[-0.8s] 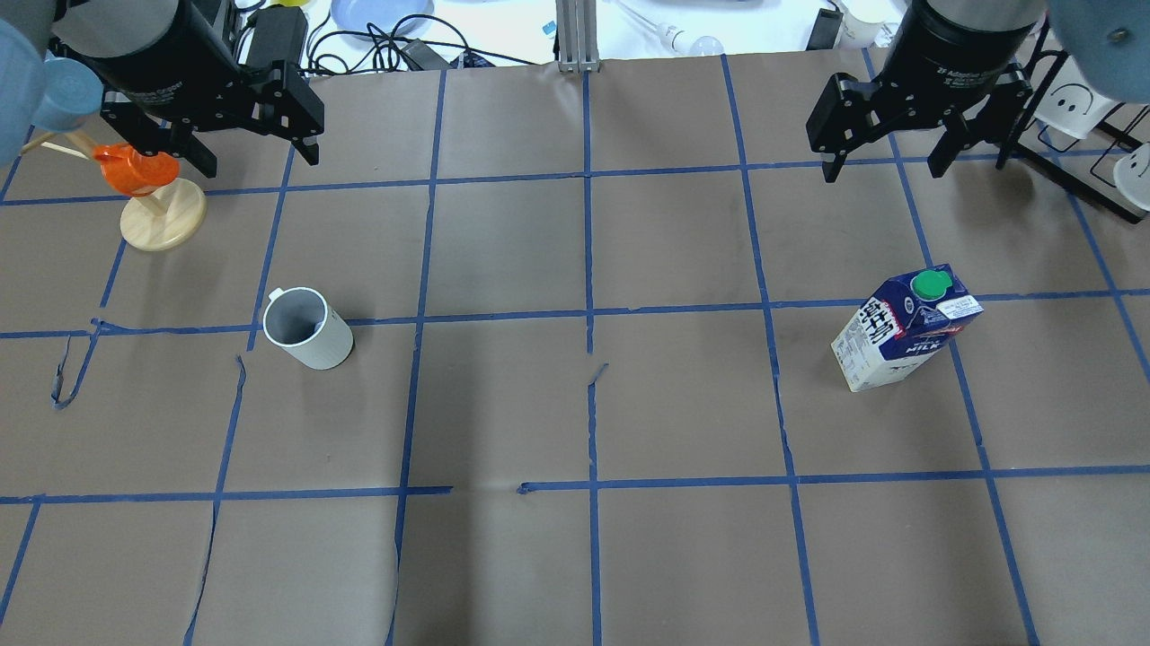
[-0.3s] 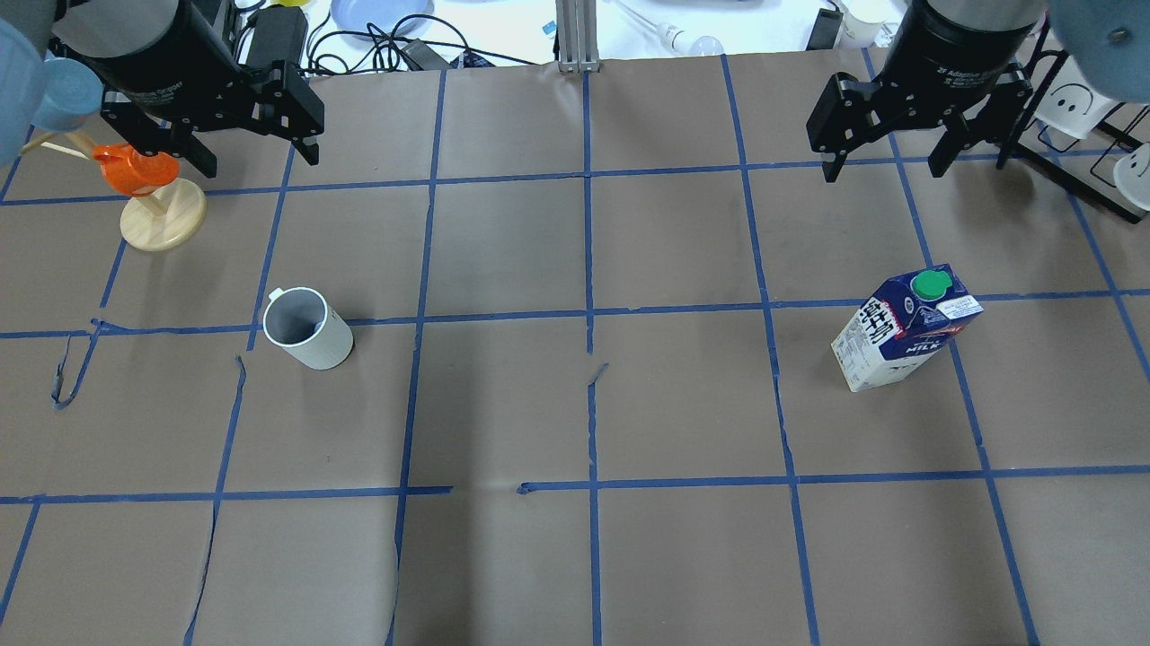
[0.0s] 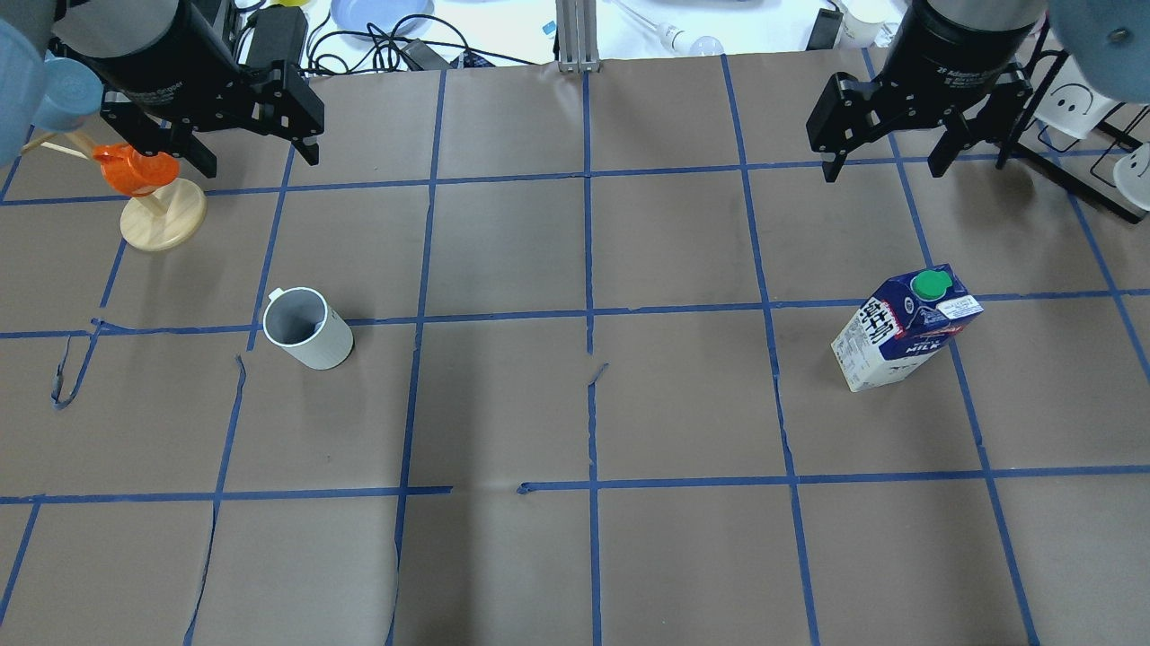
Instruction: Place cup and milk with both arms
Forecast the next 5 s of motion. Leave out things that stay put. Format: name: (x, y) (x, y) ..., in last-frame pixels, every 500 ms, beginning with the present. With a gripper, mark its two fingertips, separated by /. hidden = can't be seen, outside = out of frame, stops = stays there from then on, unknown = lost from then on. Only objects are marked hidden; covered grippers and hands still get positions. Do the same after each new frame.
white mug: (307, 328) (307, 328) (307, 328) (307, 328) (307, 328) (307, 328) (307, 328) (307, 328) (369, 312) (435, 294) (503, 281)
robot's left gripper: (217, 169)/(311, 156) (217, 169)/(311, 156) (217, 169)/(311, 156) (211, 169)/(304, 156) (139, 225)/(225, 210) (175, 302)/(244, 287) (220, 323)/(282, 305) (246, 335)/(287, 323) (270, 326)/(274, 325) (332, 288)/(334, 287) (477, 282)/(479, 281)
robot's right gripper: (830, 174)/(928, 171) (830, 174)/(928, 171) (830, 175)/(928, 171) (831, 178)/(928, 174) (838, 195)/(930, 182) (884, 249)/(964, 232) (899, 294)/(971, 273) (895, 313)/(965, 293) (892, 326)/(959, 307) stops

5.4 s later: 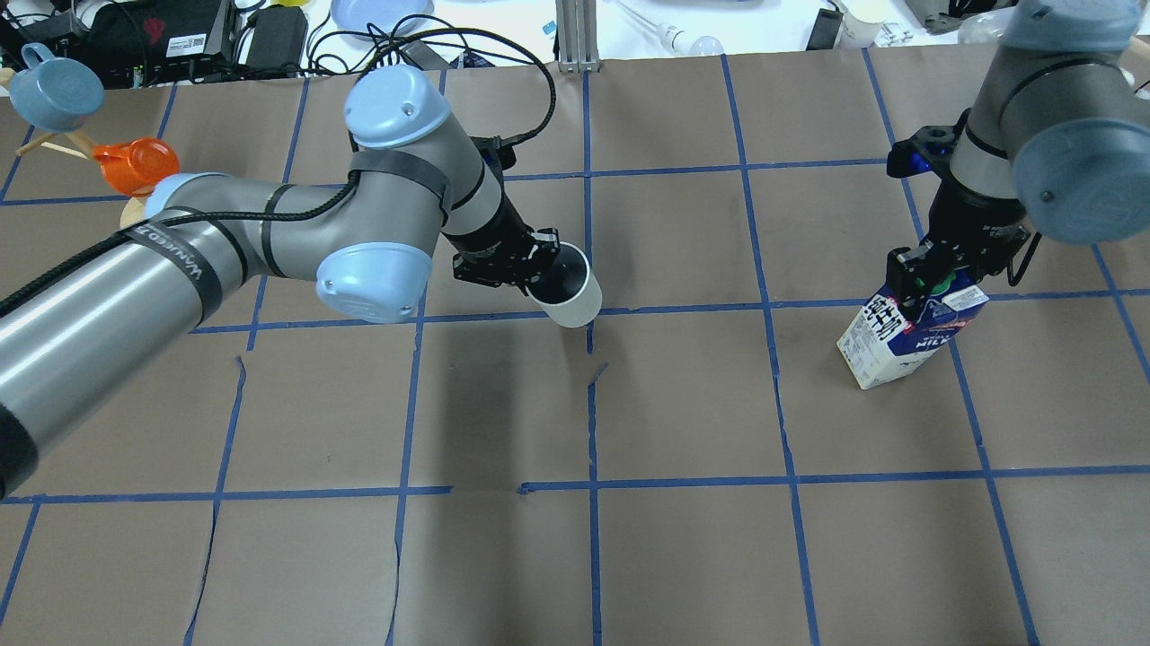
blue and white milk carton: (909, 325) (903, 295) (852, 279) (768, 268) (696, 270) (667, 274) (648, 280) stops
robot's left gripper: (529, 287)/(532, 286) (545, 299)/(548, 299) (531, 302)/(559, 295) (428, 263)/(486, 254) (292, 238)/(364, 235) (248, 219)/(328, 216) (223, 197)/(312, 194) (231, 186)/(321, 179) (235, 193)/(324, 186) stops
robot's right gripper: (907, 316)/(948, 305) (900, 280)/(946, 275) (848, 261)/(894, 263) (754, 244)/(800, 248) (680, 246)/(725, 251) (639, 250)/(682, 253) (629, 255)/(673, 256) (626, 261)/(677, 263) (623, 235)/(685, 238) (647, 197)/(736, 198) (768, 172)/(864, 169)

